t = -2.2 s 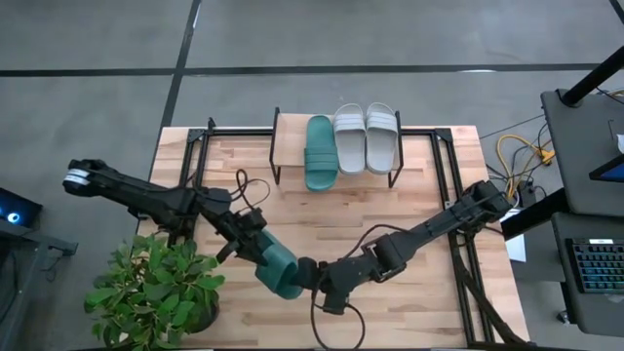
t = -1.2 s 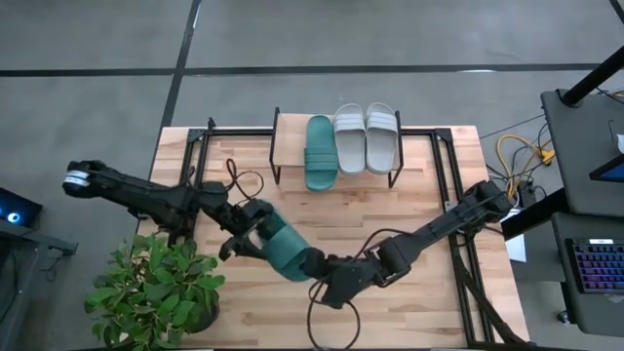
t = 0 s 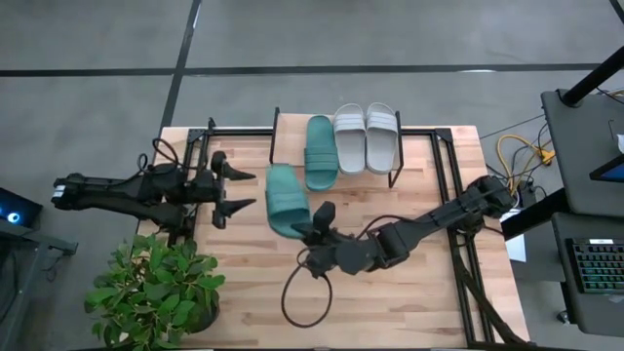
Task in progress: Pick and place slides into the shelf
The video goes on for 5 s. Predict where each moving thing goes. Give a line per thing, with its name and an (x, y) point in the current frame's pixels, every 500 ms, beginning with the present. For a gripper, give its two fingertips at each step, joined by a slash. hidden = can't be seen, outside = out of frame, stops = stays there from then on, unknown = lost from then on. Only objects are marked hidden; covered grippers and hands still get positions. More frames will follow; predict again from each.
teal slide sandal: (288, 201) (285, 176) (286, 159) stops
robot's right gripper: (293, 228)/(293, 226) (288, 191)/(288, 189) (283, 176)/(283, 174) (287, 177)/(287, 176) (286, 177)/(286, 175) (288, 180)/(288, 178) (289, 175)/(289, 174) (289, 179)/(291, 169) (291, 187)/(294, 174) (292, 194)/(294, 181) (292, 198)/(294, 185)

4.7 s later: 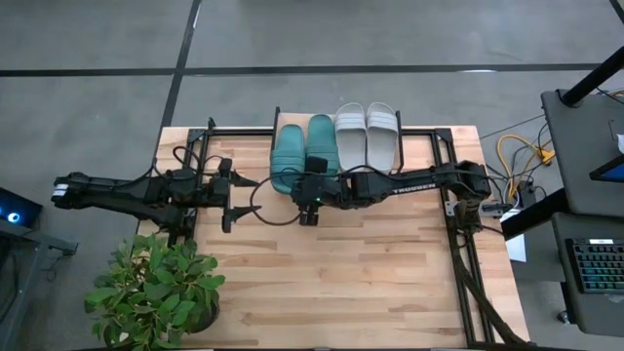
robot's left gripper: (259, 183)/(260, 203) (259, 183)/(260, 203) (259, 183)/(260, 203) (259, 183)/(260, 203) (259, 183)/(260, 203) (259, 180)/(261, 200) (258, 177)/(260, 197) (257, 176)/(260, 196) (257, 170)/(261, 190) (260, 171)/(264, 191) (263, 171)/(268, 190)
robot's right gripper: (292, 194)/(294, 182) (292, 199)/(294, 187) (293, 203)/(294, 190) (295, 206)/(295, 193) (296, 208)/(296, 195) (291, 204)/(291, 190) (314, 225)/(313, 214) (361, 223)/(361, 220) (361, 189)/(361, 189) (385, 178)/(385, 178) (396, 189)/(396, 189)

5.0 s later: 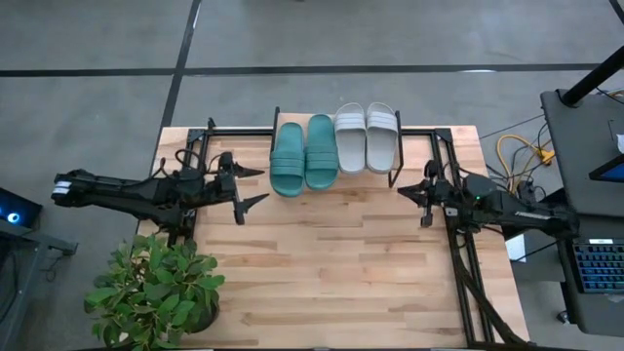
robot's left gripper: (263, 171)/(268, 190) (267, 176)/(271, 193) (255, 190)/(255, 191) (244, 198)/(244, 198) (243, 207)/(243, 207) stops
robot's right gripper: (396, 189)/(396, 189) (396, 193)/(396, 193) (396, 193)/(396, 193) (396, 193)/(396, 193) (395, 197)/(395, 197) (396, 205)/(396, 205) (394, 207)/(394, 207) stops

